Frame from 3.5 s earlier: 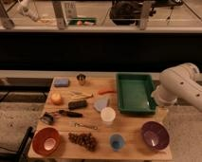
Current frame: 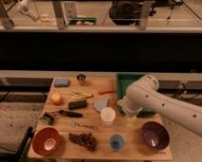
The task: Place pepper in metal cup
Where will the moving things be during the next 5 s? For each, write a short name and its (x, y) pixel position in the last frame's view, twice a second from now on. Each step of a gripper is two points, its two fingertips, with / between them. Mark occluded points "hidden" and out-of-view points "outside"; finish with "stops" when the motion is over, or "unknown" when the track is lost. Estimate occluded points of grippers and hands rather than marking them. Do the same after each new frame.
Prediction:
robot's right gripper: (128, 126)/(119, 104) (124, 123)/(115, 101) (114, 115)/(106, 94) (109, 108)/(100, 88) (106, 102)/(98, 82) (101, 101)/(94, 82) (102, 102)/(95, 83) (102, 102)/(95, 84) (101, 105)/(94, 86) (100, 105)/(94, 87) (101, 106)/(95, 88)

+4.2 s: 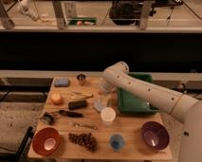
robot's right gripper: (102, 104)/(96, 86) (99, 106)/(93, 88) (100, 107)/(94, 89) (100, 105)/(94, 87) (100, 102)/(95, 84) (99, 97)/(93, 79) (100, 94)/(94, 76) (103, 93)/(96, 76) (102, 96)/(97, 81) (100, 92)/(97, 82) (101, 96)/(96, 83)

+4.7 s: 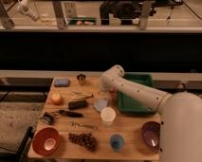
robot's right gripper: (101, 95)/(97, 83) (101, 98)/(95, 81) (101, 97)/(95, 80) (102, 94)/(95, 78) (103, 93)/(97, 77) (105, 93)/(100, 77) (105, 94)/(100, 78) (104, 95)/(99, 80) (105, 94)/(101, 80) (104, 93)/(101, 81) (105, 94)/(101, 83)

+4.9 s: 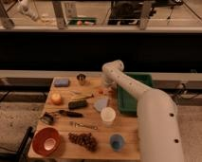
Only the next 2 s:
red chili pepper: (107, 91) (107, 91) (106, 90) (103, 87) (99, 85)
robot's right gripper: (105, 94)/(101, 83) (104, 94)/(101, 86) (103, 90)/(103, 89) (100, 87)/(99, 86) (95, 85)/(95, 83)

